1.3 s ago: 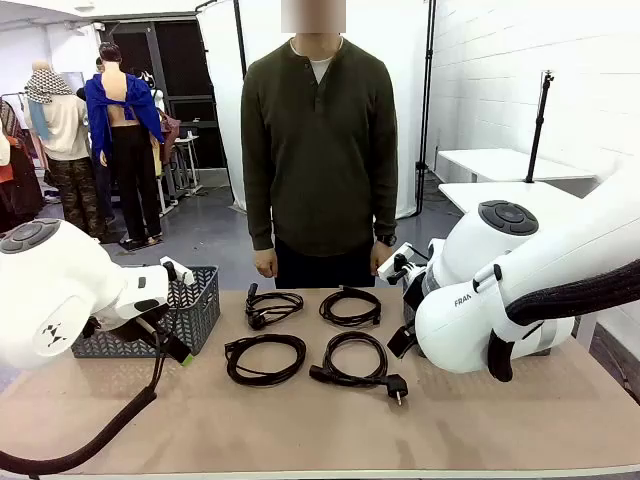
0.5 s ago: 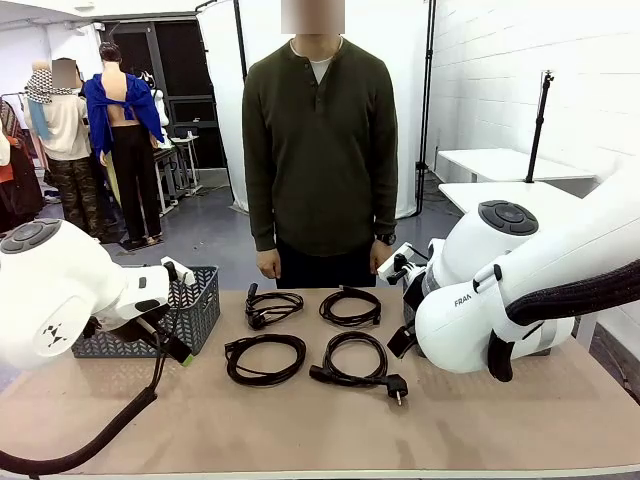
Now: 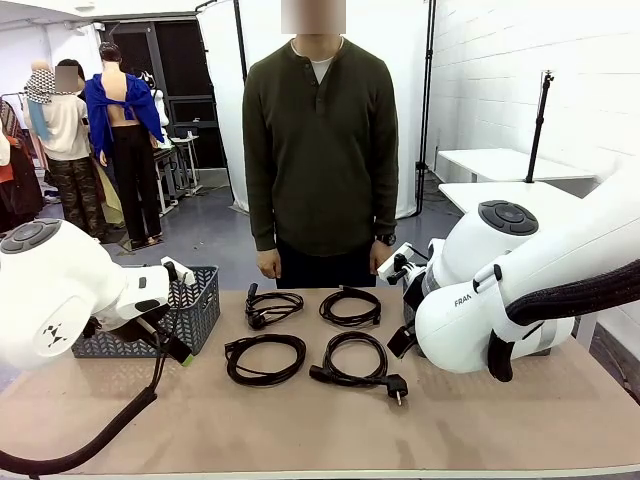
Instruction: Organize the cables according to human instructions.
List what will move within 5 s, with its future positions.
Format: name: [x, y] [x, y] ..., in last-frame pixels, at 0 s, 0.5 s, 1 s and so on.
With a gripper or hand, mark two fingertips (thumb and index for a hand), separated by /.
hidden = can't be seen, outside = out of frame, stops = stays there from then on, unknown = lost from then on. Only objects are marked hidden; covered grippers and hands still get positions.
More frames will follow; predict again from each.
hand on the left: [279, 277]/[273, 278] [279, 277]/[273, 278] [279, 276]/[273, 278] [279, 276]/[273, 278] [281, 276]/[275, 278] [283, 276]/[276, 278] [287, 276]/[280, 278] [293, 274]/[287, 276] [297, 270]/[291, 271] [298, 270]/[291, 272] [293, 276]/[287, 278]
hand on the right: [372, 272]/[378, 274] [372, 272]/[378, 274] [372, 273]/[378, 274] [372, 273]/[378, 274] [374, 272]/[380, 273] [388, 273]/[394, 275] [434, 253]/[451, 255] [440, 254]/[466, 255] [437, 258]/[463, 260] stops
robot's left gripper: [187, 362]/[157, 342] [187, 360]/[158, 340] [182, 330]/[158, 308] [150, 303]/[137, 278] [142, 297]/[129, 274] stops
robot's right gripper: [429, 332]/[396, 355] [428, 330]/[396, 353] [427, 303]/[396, 324] [443, 272]/[419, 294] stops

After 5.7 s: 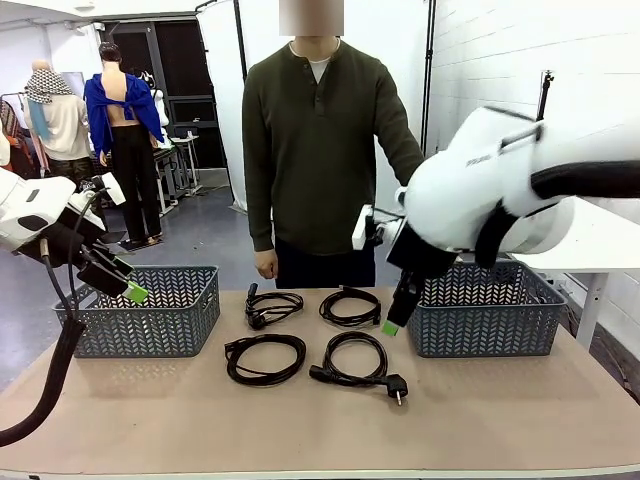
robot's right gripper: [399, 300]/[387, 330] [387, 325]/[378, 358] [386, 326]/[378, 360] [385, 328]/[377, 362] [372, 334]/[371, 367] [363, 352]/[365, 384] [361, 365]/[365, 398] [361, 369]/[365, 402] [358, 372]/[361, 402] [358, 383]/[359, 396] [359, 387]/[359, 392]

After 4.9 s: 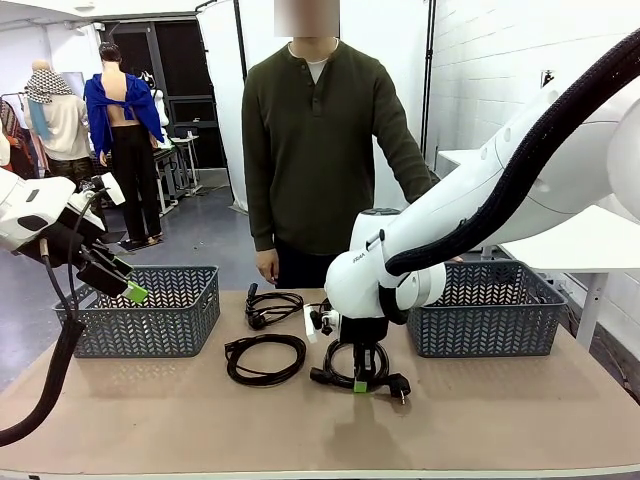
coiled black power cable: [359, 367] [357, 367] [369, 315] [422, 268] [445, 259] [442, 260] [458, 260] [474, 265] [471, 274] [469, 281] [470, 323]
hand on the right: [437, 257]/[462, 261] [437, 257]/[462, 261] [437, 258]/[462, 261] [393, 264]/[404, 268] [379, 268]/[385, 269] [379, 271]/[385, 273] [376, 272]/[382, 274] stops
robot's right gripper: [359, 387]/[359, 392] [357, 381]/[357, 386] [371, 331]/[372, 336] [422, 279]/[423, 284] [445, 268]/[445, 273] [441, 269]/[442, 273] [456, 266]/[457, 271] [474, 272]/[476, 276] [473, 278]/[475, 282] [469, 286]/[471, 291] [465, 286]/[470, 297]

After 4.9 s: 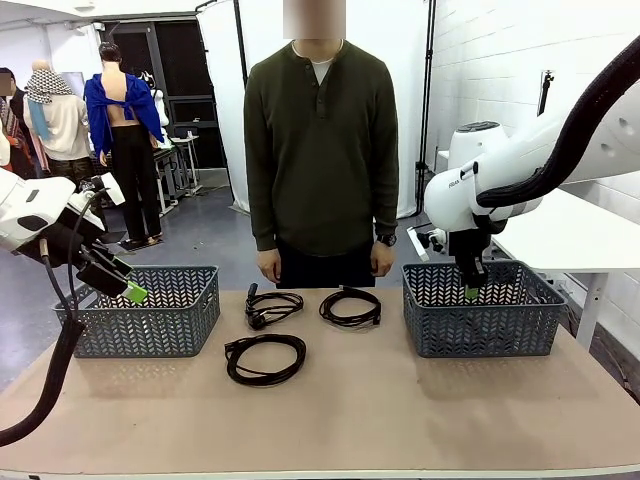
hand on the left: [280, 276]/[277, 283] [279, 277]/[276, 283] [278, 277]/[275, 283] [277, 277]/[274, 283] [277, 277]/[274, 283] [278, 276]/[275, 282] [280, 275]/[277, 281] [281, 274]/[278, 280] [282, 273]/[279, 279] [288, 274]/[285, 280] [299, 271]/[296, 277]
hand on the right: [372, 274]/[378, 276] [372, 274]/[378, 276] [372, 274]/[378, 276] [371, 274]/[377, 276] [371, 274]/[377, 276] [370, 274]/[376, 276] [373, 272]/[379, 274] [375, 271]/[381, 273] [396, 266]/[406, 269] [433, 258]/[455, 262] [445, 259]/[474, 261]
robot's right gripper: [466, 288]/[471, 297] [461, 271]/[470, 292] [461, 266]/[472, 290] [461, 266]/[471, 290] [453, 254]/[453, 277] [431, 260]/[420, 286] [405, 277]/[393, 307] stops

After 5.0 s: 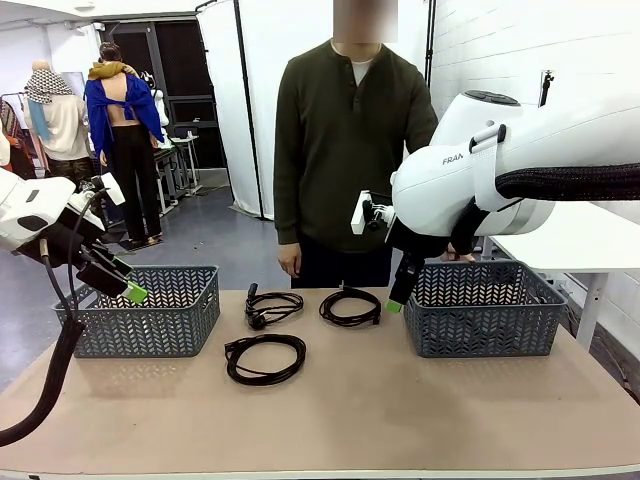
hand on the left: [299, 271]/[296, 277] [304, 269]/[301, 275] [294, 272]/[291, 278] [281, 275]/[277, 281] [274, 276]/[271, 282] [276, 275]/[272, 281] stops
robot's right gripper: [403, 278]/[391, 309] [403, 278]/[391, 309] [403, 278]/[391, 309] [401, 279]/[386, 308] [383, 270]/[360, 292] [381, 264]/[356, 280] [380, 265]/[354, 280] [380, 265]/[354, 279] [379, 268]/[351, 280] [381, 273]/[352, 283] [385, 281]/[354, 291]

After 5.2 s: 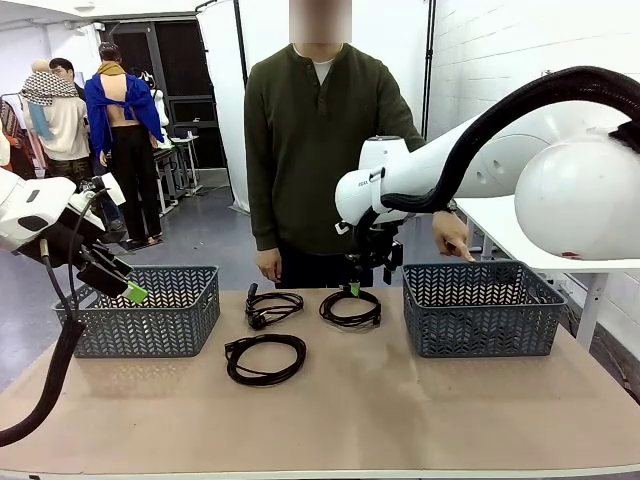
robot's right gripper: [386, 285]/[356, 294] [386, 288]/[356, 298] [387, 288]/[356, 298] [386, 291]/[355, 300] [383, 294]/[352, 303] [381, 295]/[349, 303] [383, 295]/[351, 303] [385, 298]/[354, 305] [387, 302]/[356, 309] [387, 305]/[356, 312] [383, 308]/[353, 313]

